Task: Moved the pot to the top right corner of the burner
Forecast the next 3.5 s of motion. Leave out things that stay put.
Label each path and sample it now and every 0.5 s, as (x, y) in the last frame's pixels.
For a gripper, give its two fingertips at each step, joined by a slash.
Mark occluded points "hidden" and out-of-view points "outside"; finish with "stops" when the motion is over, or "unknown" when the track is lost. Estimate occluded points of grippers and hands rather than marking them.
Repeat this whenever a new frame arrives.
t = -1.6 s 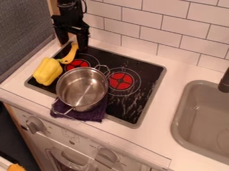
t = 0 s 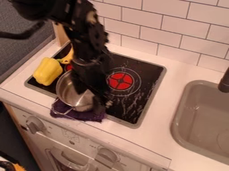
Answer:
steel pot with handles: (82, 89) (82, 89) (84, 86) (113, 77) (145, 67) (151, 67) stops
black robot gripper: (80, 92)/(98, 112) (91, 100)/(100, 114) (96, 96)/(102, 107) (124, 85)/(128, 95) (155, 76)/(157, 85) (158, 76)/(163, 86) (157, 76)/(170, 92) (156, 76)/(176, 97)

